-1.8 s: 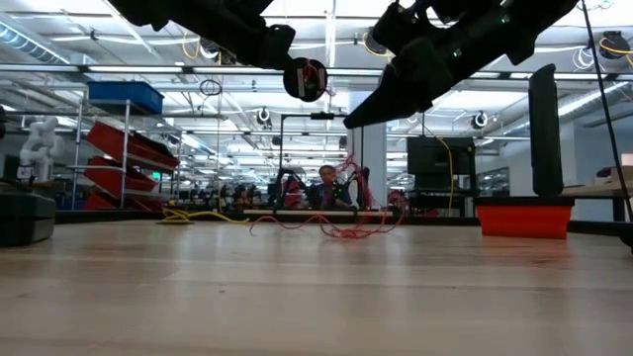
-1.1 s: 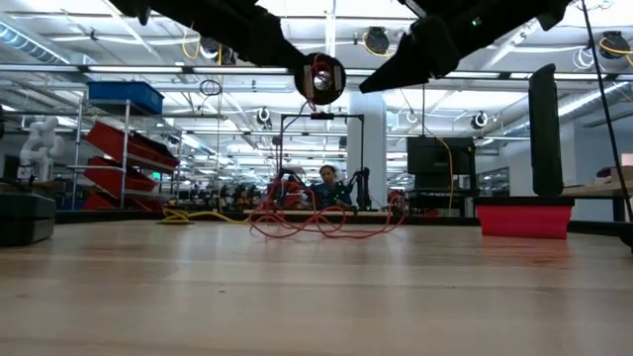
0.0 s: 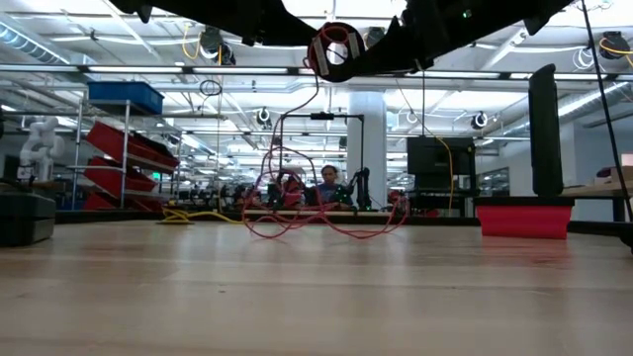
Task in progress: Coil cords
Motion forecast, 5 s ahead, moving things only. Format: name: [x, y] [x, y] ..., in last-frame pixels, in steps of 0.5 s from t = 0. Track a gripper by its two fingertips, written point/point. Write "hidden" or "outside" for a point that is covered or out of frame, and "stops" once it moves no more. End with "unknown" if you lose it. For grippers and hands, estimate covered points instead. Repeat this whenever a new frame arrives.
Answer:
black spool: [336, 52] [343, 73] [349, 94] [348, 94] [346, 88] [344, 83] [343, 80] [343, 65] [346, 31] [338, 13] [325, 15]
red cord: [305, 191] [312, 198] [319, 206] [321, 207] [323, 206] [324, 206] [324, 205] [324, 203] [328, 197] stops
robot's left gripper: [322, 40]/[322, 40] [309, 78]/[309, 78] [314, 66]/[315, 65] [331, 70]/[333, 70] [339, 38]/[340, 35] [332, 65]/[334, 64] [331, 71]/[332, 70] [330, 65]/[330, 65] [335, 11]/[335, 11] [324, 1]/[324, 1] [311, 6]/[311, 6]
robot's right gripper: [348, 70]/[348, 71] [362, 101]/[362, 101] [370, 114]/[370, 114] [358, 94]/[358, 94] [361, 98]/[361, 98] [360, 95]/[360, 95] [358, 91]/[358, 91] [358, 95]/[358, 95] [350, 77]/[350, 79] [344, 64]/[345, 65] [346, 68]/[347, 69]

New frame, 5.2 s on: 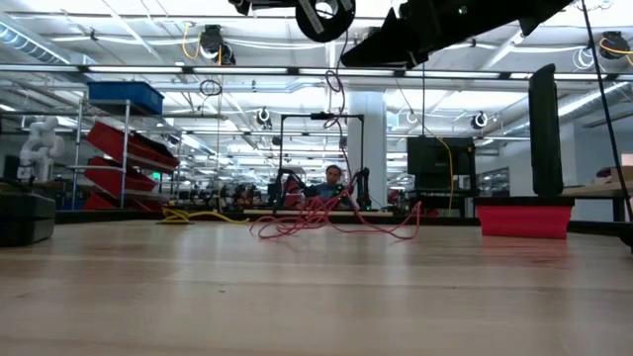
black spool: [325, 14] [329, 2] [326, 12] [325, 15] [325, 14] [325, 15] [325, 15] [324, 17] [321, 22] [320, 26] [323, 29]
robot's left gripper: [313, 1]/[313, 1] outside outside [313, 1]/[313, 1] [313, 0]/[313, 0] [313, 0]/[313, 0] [312, 3]/[312, 3] [313, 2]/[313, 2] [312, 4]/[312, 3] [308, 16]/[308, 16] [308, 15]/[308, 15]
robot's right gripper: [344, 60]/[345, 62] [338, 59]/[340, 61] [335, 75]/[335, 75] [339, 86]/[341, 88] [332, 64]/[333, 67] [341, 87]/[342, 91] [352, 73]/[352, 79] [332, 67]/[333, 76] [328, 78]/[329, 84] [332, 83]/[333, 89] [331, 81]/[331, 81]

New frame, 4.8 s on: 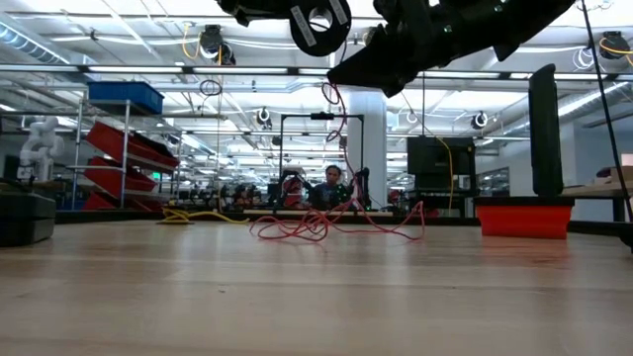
black spool: [320, 26] [328, 33] [336, 41] [325, 65] [286, 115] [332, 46] [314, 58] [295, 70] [289, 84] [274, 99] [246, 116]
red cord: [329, 196] [333, 199] [336, 202] [335, 197] [328, 180] [337, 205] [334, 194] [330, 184] [337, 197] [339, 205] [334, 206]
robot's left gripper: [309, 13]/[309, 13] [291, 60]/[291, 60] [325, 65]/[325, 65] [299, 50]/[299, 50] [280, 98]/[280, 98] [320, 39]/[320, 39] [265, 96]/[265, 96] [287, 54]/[287, 54] [314, 18]/[314, 18] [254, 102]/[254, 102] [247, 98]/[247, 98]
robot's right gripper: [330, 76]/[330, 78] [339, 78]/[339, 78] [325, 74]/[325, 74] [358, 106]/[358, 106] [333, 29]/[333, 29] [343, 122]/[343, 122] [356, 93]/[356, 93] [331, 59]/[331, 59] [349, 134]/[349, 134] [364, 141]/[364, 141] [361, 140]/[361, 140]

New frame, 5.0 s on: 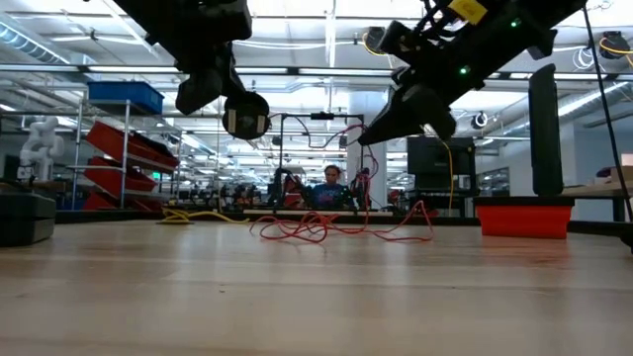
black spool: [246, 116] [241, 135] [236, 155] [244, 161] [257, 150] [261, 143] stops
red cord: [334, 206] [328, 211] [321, 217] [316, 221] [334, 222] [408, 195] [464, 190] [455, 223] [455, 224] [455, 224] [467, 222]
robot's left gripper: [247, 98]/[247, 98] [247, 107]/[247, 107] [237, 132]/[237, 132] [239, 149]/[239, 149] [254, 129]/[254, 129] [255, 127]/[255, 127] stops
robot's right gripper: [361, 140]/[361, 140] [409, 161]/[405, 158] [357, 187]/[354, 183] [328, 227]/[330, 221] [332, 234]/[332, 234] outside outside [574, 120]/[550, 134] [486, 221]/[472, 215] [481, 228]/[463, 226] [473, 226]/[467, 226]

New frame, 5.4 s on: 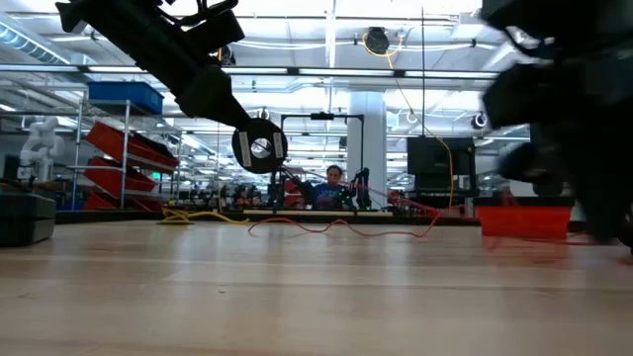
black spool: [260, 146] [259, 146] [259, 146] [259, 146] [259, 147] [260, 147] [260, 147] [260, 147] [261, 147] [275, 129] [301, 85]
red cord: [480, 221] [504, 213] [507, 225] [501, 225] [500, 226] [500, 226] [500, 226] [532, 226] [537, 227] [538, 222] [537, 215]
robot's left gripper: [254, 129]/[254, 129] [254, 129]/[254, 129] [254, 129]/[254, 129] [254, 129]/[254, 129] [254, 129]/[254, 129] [254, 130]/[254, 130] [255, 130]/[255, 130] [254, 130]/[254, 130] [256, 129]/[256, 129] [261, 123]/[261, 123] [293, 70]/[293, 70]
robot's right gripper: [610, 241]/[610, 241] outside outside [631, 127]/[605, 138] [503, 196]/[506, 192] [480, 227]/[485, 225] [525, 232]/[524, 232] outside outside [576, 69]/[563, 79] [450, 110]/[450, 104]

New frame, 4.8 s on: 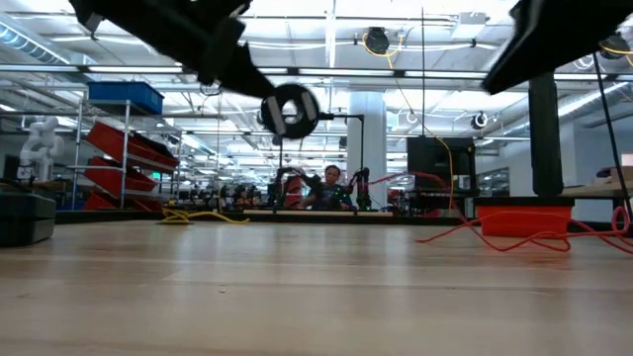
black spool: [290, 112] [318, 44] [315, 42] [314, 44] [314, 44] [315, 43] [316, 41] [316, 42] [316, 44] [316, 55] [318, 80]
red cord: [539, 219] [535, 211] [534, 210] [534, 211] [534, 211] [535, 211] [536, 212] [536, 211] [536, 211] [533, 210] [527, 208]
robot's left gripper: [280, 98]/[280, 98] [303, 37]/[303, 37] [300, 35]/[300, 35] [298, 43]/[298, 43] [300, 36]/[300, 36] [302, 30]/[302, 30] [302, 32]/[302, 32] [301, 36]/[301, 36] [301, 40]/[301, 40] [303, 36]/[303, 36] [318, 74]/[318, 74]
robot's right gripper: [489, 90]/[484, 88] [405, 117]/[406, 109] [362, 129]/[366, 125] [370, 128]/[374, 124] [358, 116]/[363, 115] [349, 132]/[354, 130] [351, 133]/[355, 131] [353, 130]/[356, 129] [354, 128]/[357, 126] [349, 126]/[349, 126] [326, 103]/[326, 103]

